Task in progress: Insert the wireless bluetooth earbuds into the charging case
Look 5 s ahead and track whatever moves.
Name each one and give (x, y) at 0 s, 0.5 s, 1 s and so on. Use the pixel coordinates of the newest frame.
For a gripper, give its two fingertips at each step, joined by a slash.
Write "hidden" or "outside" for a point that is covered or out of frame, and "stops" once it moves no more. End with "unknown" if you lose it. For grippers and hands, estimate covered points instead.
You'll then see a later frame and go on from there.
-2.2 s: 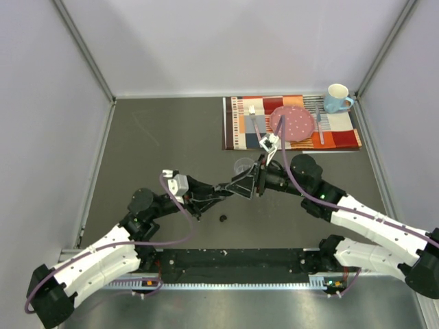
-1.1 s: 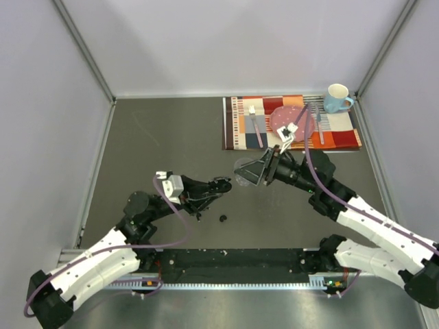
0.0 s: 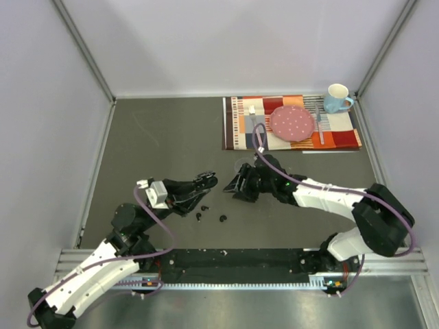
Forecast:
black clip earbud: (223, 218) (223, 218) (223, 218) (223, 218) (223, 218) (223, 218) (223, 219) (221, 221) (222, 222) (227, 225) (228, 228)
robot's right gripper: (224, 191)/(232, 196) (217, 195)/(223, 198) (218, 198)/(224, 199) (215, 199)/(221, 197) (218, 211)/(223, 209) (221, 214)/(224, 213) (221, 215)/(224, 214) (219, 218)/(221, 217) (221, 218)/(222, 218) (226, 220)/(226, 220) (230, 223)/(231, 222)

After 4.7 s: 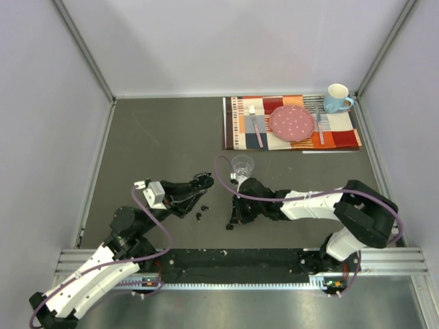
black clip earbud: (230, 227) (228, 228) (228, 228) (228, 229) (228, 230) (228, 231) (229, 232) (235, 232) (250, 224) (262, 214) (264, 213)
robot's right gripper: (230, 222)/(230, 222) (228, 223)/(231, 222) (225, 223)/(228, 222) (225, 226)/(228, 224) (226, 227)/(229, 226) (227, 227)/(229, 226) (226, 227)/(226, 227) (230, 227)/(230, 227) (249, 219)/(249, 219) (267, 204)/(267, 204) (269, 209)/(274, 211)

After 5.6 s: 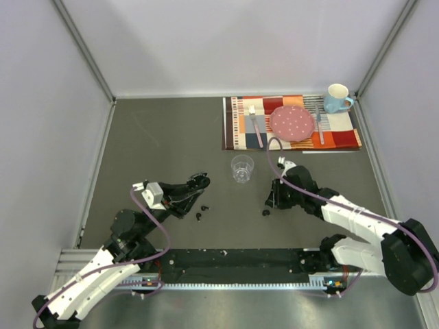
black clip earbud: (265, 212) (265, 212) (265, 212) (265, 214) hidden (268, 221) (268, 221) (268, 222) (265, 222) (261, 224) (259, 223)
robot's right gripper: (266, 203)/(270, 202) (264, 209)/(267, 208) (265, 210)/(267, 209) (266, 213)/(268, 213) (261, 226)/(263, 226) (259, 211)/(262, 210) (269, 218)/(276, 216) (263, 220)/(273, 219) (260, 222)/(268, 222) (257, 225)/(265, 226) (252, 212)/(257, 212)

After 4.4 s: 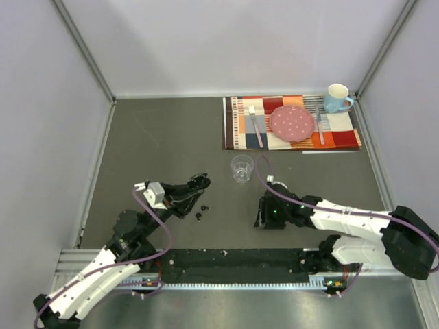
black oval charging case: (200, 182) (200, 182) (198, 181) (198, 182) (198, 182) (198, 182) (198, 182) (198, 182) (198, 182) (198, 182) (208, 188)
black clip earbud: (261, 224) (259, 223) (259, 223) (259, 223) (259, 223) (260, 223) (261, 223) (263, 222) (265, 221) (262, 215) (248, 194)
robot's left gripper: (199, 184)/(203, 189) (199, 185)/(203, 189) (197, 184)/(201, 188) (197, 184)/(201, 189) (197, 184)/(201, 189) (197, 184)/(201, 189) (198, 185)/(202, 189) (198, 185)/(202, 190) (198, 185)/(202, 190) (198, 185)/(202, 190) (206, 191)/(210, 196)
robot's right gripper: (255, 226)/(263, 226) (253, 212)/(258, 211) (251, 218)/(257, 217) (250, 221)/(256, 221) (253, 224)/(258, 223) (256, 223)/(260, 222) (258, 222)/(261, 221) (262, 222)/(266, 222) (264, 221)/(265, 221) (262, 215)/(263, 215) (251, 194)/(251, 194)

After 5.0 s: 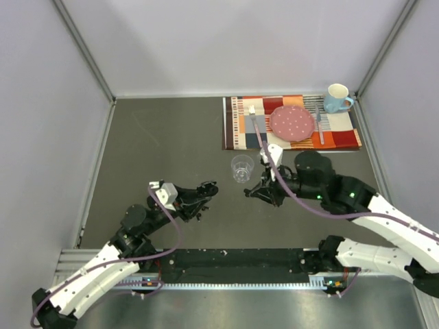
black oval charging case: (209, 188) (219, 197) (224, 202) (228, 205) (228, 206) (226, 205) (227, 198) (223, 191) (220, 187) stops
black clip earbud: (247, 192) (233, 199) hidden hidden hidden hidden hidden hidden hidden hidden hidden
robot's left gripper: (207, 191)/(211, 196) (217, 199)/(219, 205) (225, 204)/(226, 211) (227, 206)/(227, 212) (227, 206)/(228, 213) (227, 204)/(228, 211) (226, 199)/(227, 206) (222, 192)/(224, 199) (217, 188)/(219, 194) stops
robot's right gripper: (250, 193)/(250, 193) (236, 199)/(236, 199) (231, 201)/(231, 201) (228, 203)/(228, 203) (226, 205)/(226, 205) (224, 208)/(222, 202) (227, 201)/(225, 190) (231, 175)/(244, 157) (242, 160)/(259, 156) (225, 173)/(244, 169) (221, 178)/(241, 172)

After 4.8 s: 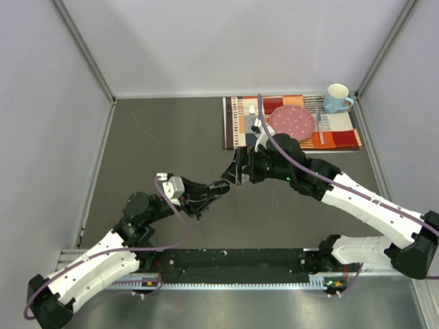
black oval charging case: (219, 187) (218, 188) (211, 178) (209, 172) (215, 174) (217, 175) stops
robot's left gripper: (218, 188)/(220, 194) (218, 189)/(220, 195) (211, 177)/(214, 180) (213, 172)/(216, 172) (216, 173)/(219, 172) (217, 176)/(220, 175) (215, 180)/(221, 178) (207, 182)/(216, 180) (171, 169)/(187, 168) (143, 189)/(164, 182) (142, 199)/(160, 193)
robot's right gripper: (222, 176)/(242, 171) (224, 182)/(244, 177) (249, 178)/(269, 180) (251, 179)/(272, 182) (252, 181)/(272, 184) (254, 182)/(274, 185) stops

